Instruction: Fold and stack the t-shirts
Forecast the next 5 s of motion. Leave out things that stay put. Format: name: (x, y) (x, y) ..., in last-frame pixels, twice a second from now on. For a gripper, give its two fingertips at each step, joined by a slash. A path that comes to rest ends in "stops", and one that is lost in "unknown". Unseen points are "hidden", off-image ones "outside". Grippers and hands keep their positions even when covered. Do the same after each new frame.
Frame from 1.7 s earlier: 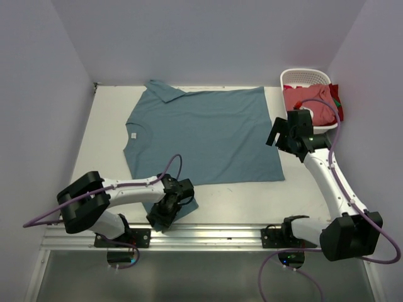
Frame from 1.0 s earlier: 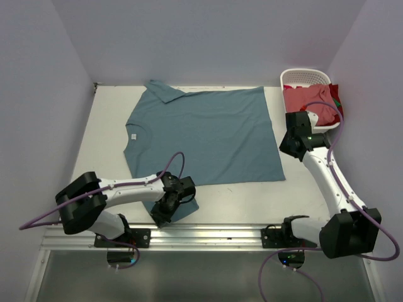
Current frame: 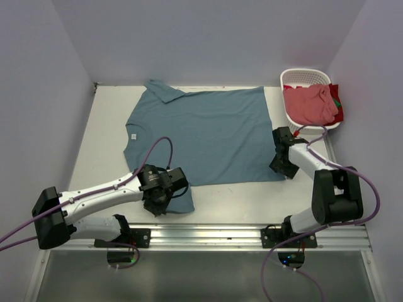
blue t-shirt: (201, 141) (201, 141) (201, 140) (201, 137) (201, 132) (201, 128) stops
robot's left gripper: (158, 214)/(158, 214) (157, 214)/(157, 214) (154, 208)/(154, 208) (153, 173)/(153, 173) (143, 149)/(143, 149) (144, 129)/(144, 129) (142, 127)/(142, 127) (144, 122)/(144, 122) (132, 126)/(153, 126) (152, 159)/(153, 159) (153, 161)/(153, 161)
robot's right gripper: (277, 171)/(288, 177) (283, 177)/(284, 177) (284, 175)/(284, 175) (283, 164)/(283, 164) (280, 146)/(280, 146) (276, 135)/(276, 135) (276, 132)/(276, 132) (275, 134)/(275, 134) (269, 130)/(288, 140) (269, 143)/(269, 143) (263, 150)/(263, 150)

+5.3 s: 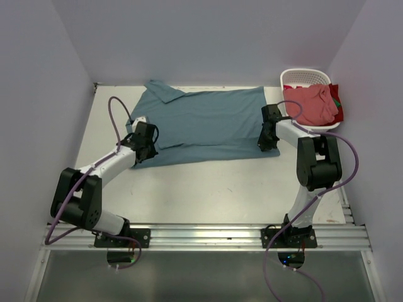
blue t-shirt: (201, 125) (201, 125) (202, 140) (202, 155) (202, 160) stops
robot's left gripper: (150, 153)/(150, 153) (153, 153)/(153, 153) (154, 171)/(154, 171) (149, 198)/(150, 197) (149, 177)/(154, 175) (159, 187)/(164, 185) (159, 185)/(162, 183) (157, 185)/(161, 183) (161, 182)/(163, 182) (164, 178)/(164, 178) (170, 166)/(170, 166)
robot's right gripper: (263, 150)/(263, 150) (263, 150)/(263, 150) (265, 166)/(265, 166) (270, 188)/(270, 188) (257, 164)/(273, 168) (255, 149)/(273, 154) (256, 149)/(274, 153) (257, 149)/(275, 153) stops

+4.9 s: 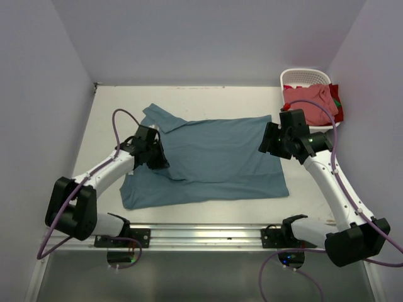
robot's left gripper: (169, 165)/(169, 165) (180, 156)/(180, 156) (183, 152)/(184, 152) (171, 128)/(182, 126) (153, 112)/(161, 108) (144, 106)/(151, 103) (142, 111)/(149, 108) (141, 114)/(147, 111) (138, 114)/(146, 111) (142, 112)/(146, 110) (146, 110)/(146, 110)
robot's right gripper: (260, 149)/(274, 153) (260, 149)/(273, 153) (258, 150)/(273, 154) (256, 149)/(273, 153) (252, 148)/(268, 151) (251, 148)/(267, 151) stops

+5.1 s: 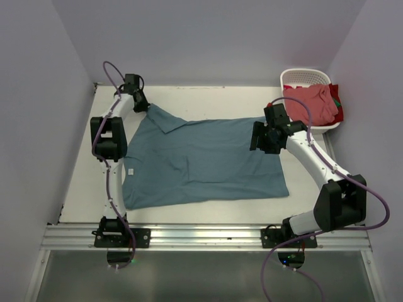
robot's left gripper: (147, 110)/(147, 110) (145, 98)/(145, 98) (142, 101)/(142, 101) (146, 105)/(146, 105) (146, 107)/(146, 107) (143, 102)/(143, 102) (141, 100)/(141, 100) (141, 102)/(141, 102) (140, 102)/(140, 102) (136, 99)/(136, 99) (133, 127)/(133, 127)
robot's right gripper: (251, 149)/(265, 151) (257, 128)/(257, 128) (257, 116)/(272, 121) (265, 111)/(277, 117) (265, 116)/(271, 119) (268, 119)/(268, 119) (266, 117)/(274, 121) (268, 116)/(271, 118) (270, 117)/(270, 117) (277, 109)/(277, 109) (279, 134)/(279, 134)

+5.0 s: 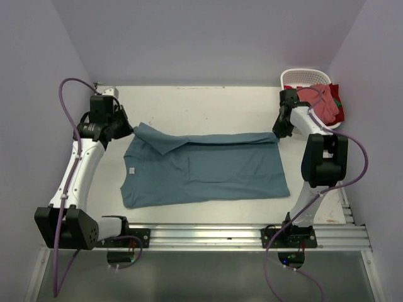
blue t-shirt: (203, 168) (203, 170) (203, 173) (203, 173) (203, 173) (204, 172) (204, 166) (197, 159) (192, 159) (191, 164) (191, 165)
robot's left gripper: (133, 130)/(133, 130) (131, 145)/(131, 145) (131, 157)/(131, 157) (120, 166)/(138, 160) (128, 157)/(146, 149) (149, 158)/(149, 158) (155, 145)/(155, 145) (166, 115)/(166, 115) (178, 106)/(178, 106) (196, 107)/(196, 107) (178, 65)/(181, 63)
robot's right gripper: (279, 137)/(279, 137) (282, 138)/(282, 138) (282, 146)/(282, 146) (277, 149)/(288, 153) (274, 138)/(274, 138) (260, 152)/(260, 152) (259, 156)/(259, 156) (242, 176)/(242, 176) (220, 199)/(220, 199) (215, 214)/(215, 214) (185, 165)/(204, 161)

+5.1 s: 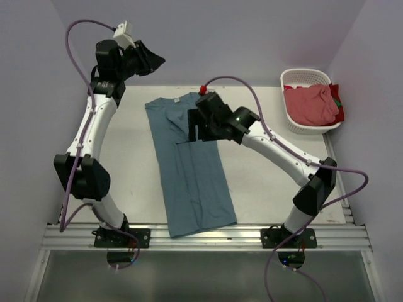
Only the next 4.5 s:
blue t-shirt: (191, 165) (191, 165) (191, 165) (191, 165) (191, 165) (194, 164) (199, 163) stops
robot's left gripper: (162, 62)/(166, 61) (164, 140)/(164, 140) (164, 139)/(164, 139) (166, 143)/(166, 143) (168, 137)/(168, 137) (172, 136)/(172, 136) (183, 134)/(185, 134) (183, 125)/(190, 123) (187, 124)/(189, 124) (188, 126)/(188, 126)
robot's right gripper: (190, 137)/(208, 136) (203, 113)/(203, 113) (212, 124)/(212, 124) (212, 126)/(212, 126) (203, 124)/(203, 124) (207, 130)/(207, 130) (219, 132)/(219, 132) stops

